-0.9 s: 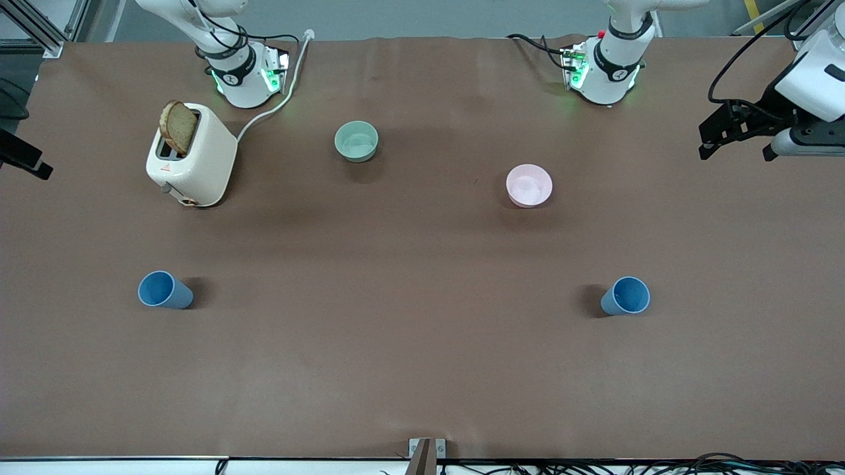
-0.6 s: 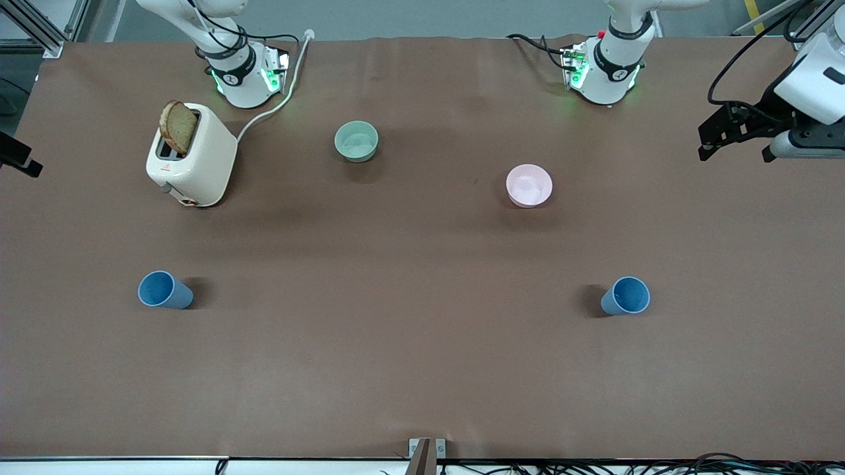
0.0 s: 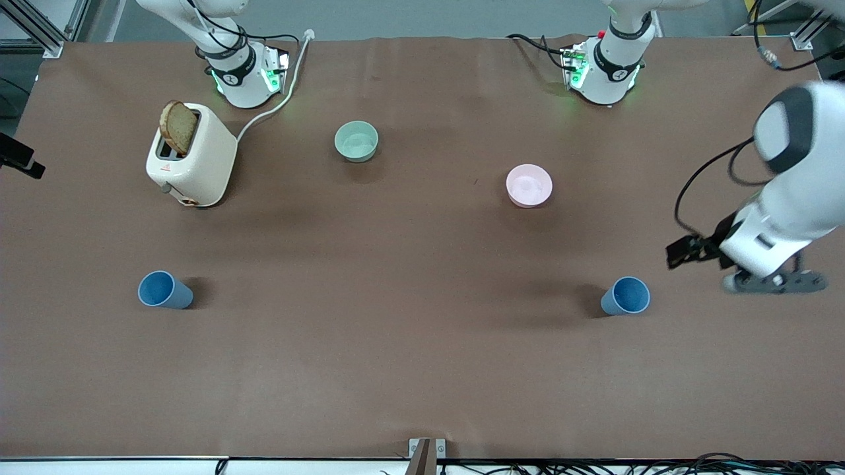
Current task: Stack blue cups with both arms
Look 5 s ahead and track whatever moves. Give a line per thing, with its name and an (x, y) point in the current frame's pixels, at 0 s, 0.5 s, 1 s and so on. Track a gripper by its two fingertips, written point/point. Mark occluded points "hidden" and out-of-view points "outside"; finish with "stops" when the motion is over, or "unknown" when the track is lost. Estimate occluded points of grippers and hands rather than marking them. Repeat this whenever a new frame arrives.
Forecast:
blue cup: (164, 290) (164, 290) (164, 290) (164, 290) (163, 293) (145, 300) (206, 298) (332, 258) (415, 237) (421, 239) (424, 242)
blue cup: (626, 297) (626, 297) (618, 298) (554, 287) (433, 260) (423, 261) stops
robot's left gripper: (670, 266)/(717, 266) (624, 302)/(658, 302) (624, 298)/(634, 298) (587, 298)/(589, 298) (441, 256)/(443, 255) (432, 261)/(435, 261) (455, 288)/(486, 283) (634, 256)/(689, 253) (708, 191)/(765, 195) (693, 157)/(749, 160) (702, 156)/(759, 158)
robot's right gripper: outside/(41, 175) (48, 266)/(95, 268) (107, 293)/(146, 292) (124, 293)/(155, 290) (142, 294)/(148, 294) (124, 301)/(126, 301) (181, 301)/(183, 301) (341, 252)/(343, 252) (401, 236)/(403, 236) (401, 239)/(403, 239) (406, 241)/(408, 241)

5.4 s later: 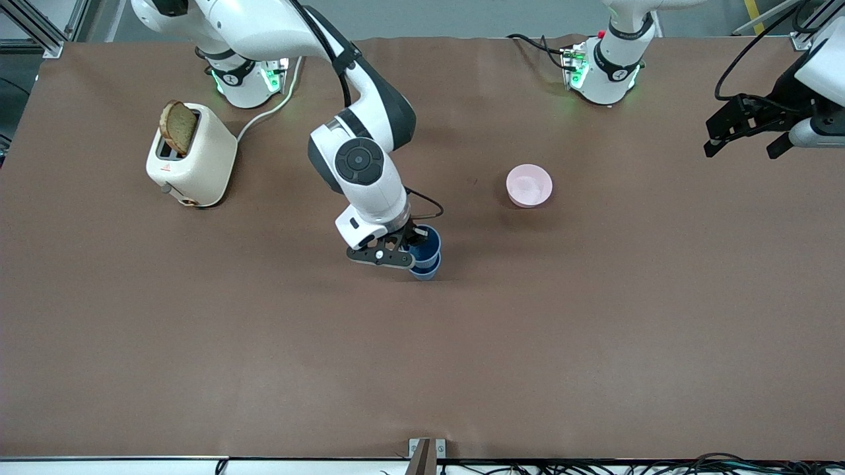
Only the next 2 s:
robot's left gripper: (708, 153)/(766, 155) (714, 151)/(773, 151) (720, 145)/(778, 144) stops
robot's right gripper: (404, 246)/(407, 246) (401, 245)/(411, 246) (351, 267)/(383, 273) (163, 252)/(207, 266) (40, 214)/(87, 225)

